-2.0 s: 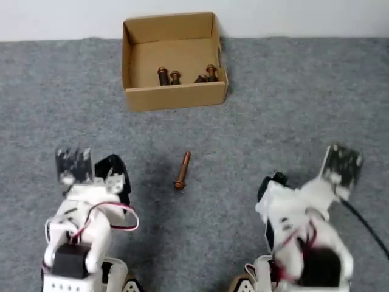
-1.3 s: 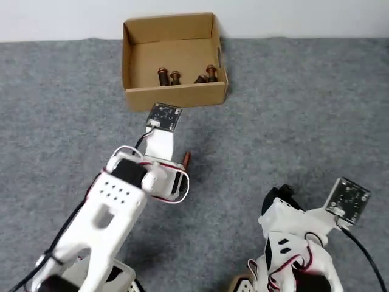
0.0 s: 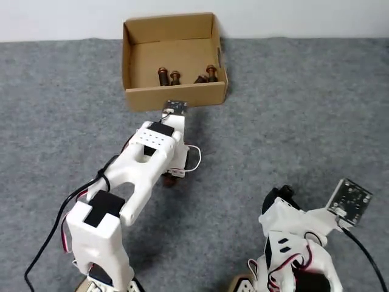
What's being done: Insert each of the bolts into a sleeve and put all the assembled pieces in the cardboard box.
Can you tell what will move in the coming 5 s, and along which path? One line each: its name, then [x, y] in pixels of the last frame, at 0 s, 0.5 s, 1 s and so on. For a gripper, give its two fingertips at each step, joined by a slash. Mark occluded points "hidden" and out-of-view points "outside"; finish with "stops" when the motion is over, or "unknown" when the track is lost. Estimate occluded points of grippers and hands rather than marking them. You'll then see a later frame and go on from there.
copper bolt: [174, 170] [159, 166] [144, 161] [128, 157] [128, 157] [128, 157] [128, 158] [125, 163] hidden hidden [159, 158]
black sleeve: [283, 195] [283, 195] [283, 195] [283, 195] [283, 195] [283, 195] [283, 195] [276, 195] [242, 193] [209, 194] [176, 198]
left gripper: [170, 172]/[181, 174] [153, 165]/[166, 161] [136, 159]/[152, 148] [119, 152]/[137, 134] [124, 151]/[138, 145] [129, 151]/[140, 155] [133, 151]/[140, 164] [134, 156]/[138, 163] [139, 155]/[146, 160] [143, 153]/[153, 156] [146, 150]/[159, 152]
right gripper: [275, 190]/[288, 196] [275, 190]/[288, 196] [275, 190]/[288, 196] [275, 190]/[288, 196] [275, 190]/[288, 196] [275, 190]/[288, 196] [275, 190]/[288, 196] [268, 191]/[281, 195] [234, 191]/[248, 191] [200, 195]/[215, 190] [168, 201]/[181, 191]

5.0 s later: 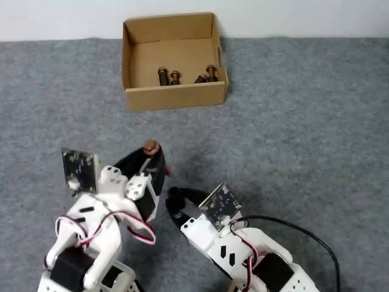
copper bolt: [159, 158] [159, 163] [159, 168] [157, 176] [171, 190] [172, 198] [208, 187] [246, 174] [252, 181] [263, 172] [262, 121]
black sleeve: [176, 198] [175, 198] [175, 198] [174, 198] [174, 198] [173, 199] [208, 186] [247, 172] [255, 178] [266, 169] [265, 117]
left gripper: [146, 150]/[159, 152] [146, 155]/[159, 157] [146, 160]/[159, 162] [145, 167]/[157, 170] [162, 181]/[174, 184] [160, 192]/[194, 204] [142, 182]/[163, 189] [123, 171]/[129, 172] [125, 181]/[131, 183] stops
right gripper: [168, 201]/[181, 191] [167, 201]/[181, 191] [167, 201]/[180, 191] [167, 201]/[180, 191] [167, 201]/[181, 189] [167, 201]/[181, 190] [202, 184]/[216, 179] [239, 166]/[253, 167] [248, 172]/[262, 176] [259, 163]/[273, 167] [258, 113]/[272, 117]

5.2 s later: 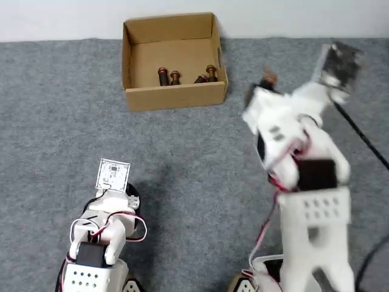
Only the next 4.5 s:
copper bolt: [258, 92] [227, 75] [205, 71] [200, 82] [194, 83] stops
black sleeve: [261, 88] [229, 73] [206, 69] [200, 83] [194, 85] stops
bolt with black sleeve: [195, 86] hidden hidden hidden [183, 83] stops
right gripper: [253, 86]/[267, 88] [222, 69]/[236, 70] [200, 65]/[214, 66] [201, 77]/[216, 78] [212, 95]/[226, 93] [234, 116]/[247, 116] [259, 143]/[271, 143] [263, 185]/[274, 186] [268, 201]/[278, 202] [271, 211]/[279, 213]

